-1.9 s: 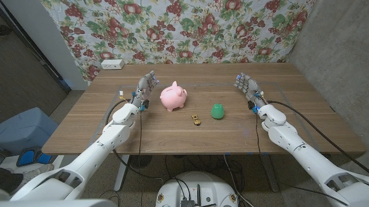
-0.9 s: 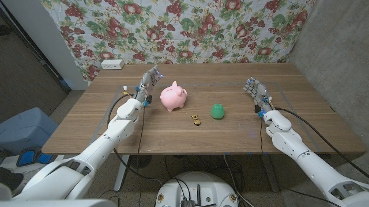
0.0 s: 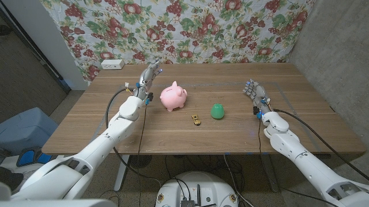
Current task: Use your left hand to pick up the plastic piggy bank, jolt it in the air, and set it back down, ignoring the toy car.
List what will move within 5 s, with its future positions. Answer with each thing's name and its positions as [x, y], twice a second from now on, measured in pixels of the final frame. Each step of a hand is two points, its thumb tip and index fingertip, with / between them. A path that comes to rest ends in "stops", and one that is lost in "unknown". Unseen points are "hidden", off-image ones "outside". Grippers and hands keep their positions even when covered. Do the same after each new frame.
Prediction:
left hand: [159, 63]/[159, 59] [160, 62]/[160, 58] [161, 62]/[160, 57] [164, 63]/[159, 56] [169, 66]/[158, 56] [173, 70]/[158, 57] [178, 75]/[161, 59] [179, 78]/[164, 62] [180, 82]/[166, 63] [180, 85]/[167, 66] [180, 87]/[168, 69]

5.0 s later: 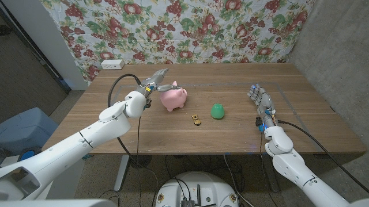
left hand: [180, 87]/[168, 69] [180, 90]/[169, 72] [181, 92]/[170, 75] [182, 94]/[171, 78] [182, 97]/[172, 81] [180, 99]/[171, 83] [180, 99]/[170, 84] [180, 100]/[169, 85] [180, 99]/[168, 85] [181, 95]/[167, 83] [181, 92]/[166, 80]

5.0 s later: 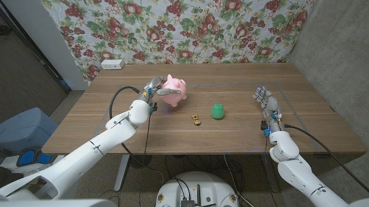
pink plastic piggy bank: [172, 91] [172, 87] [170, 82] [164, 74] [159, 68] [158, 67] [160, 69] [164, 74] [166, 76] [167, 77] [163, 72]
left hand: [181, 92]/[166, 80] [179, 88]/[165, 76] [175, 82]/[161, 73] [170, 76]/[151, 67] [166, 71]/[143, 63] [165, 70]/[142, 62] [167, 71]/[144, 63] [171, 75]/[150, 67] [172, 76]/[154, 68] [173, 77]/[155, 69] [170, 73]/[149, 65]

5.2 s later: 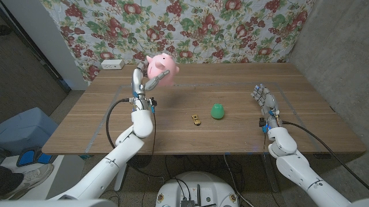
pink plastic piggy bank: [162, 70] [163, 70] [163, 70] [165, 72] [167, 78] [168, 79] [166, 76] [161, 70] [159, 68] [160, 70] [162, 71]
left hand: [168, 71]/[147, 63] [169, 71]/[148, 64] [170, 72]/[149, 64] [172, 73]/[151, 65] [174, 77]/[156, 69] [175, 78]/[157, 70] [173, 76]/[154, 68] [168, 72]/[146, 64] [165, 70]/[143, 62] [167, 71]/[145, 63] [168, 72]/[148, 64]

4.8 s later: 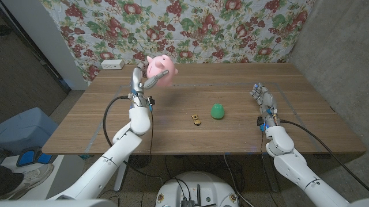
pink plastic piggy bank: [161, 71] [162, 72] [163, 73] [163, 74] [162, 71] [162, 69] [161, 68] [164, 73] [167, 78] [163, 73] [159, 68]
left hand: [168, 71]/[147, 64] [169, 72]/[148, 64] [169, 72]/[150, 65] [170, 73]/[151, 65] [169, 71]/[149, 64] [168, 70]/[147, 64] [167, 69]/[146, 64] [170, 73]/[152, 66] [174, 76]/[157, 69] [170, 72]/[151, 66] [166, 68]/[144, 63]

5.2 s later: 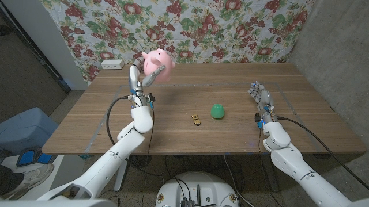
pink plastic piggy bank: [158, 66] [161, 67] [163, 71] [166, 77] [165, 76] [162, 71] [159, 67] [156, 64] [155, 64] [158, 69] [161, 74]
left hand: [165, 67]/[142, 62] [167, 68]/[145, 63] [170, 71]/[151, 65] [172, 75]/[156, 68] [172, 75]/[155, 68] [168, 70]/[149, 65] [165, 67]/[144, 62] [163, 66]/[141, 61] [161, 66]/[139, 60] [165, 69]/[144, 63] [168, 73]/[149, 67]

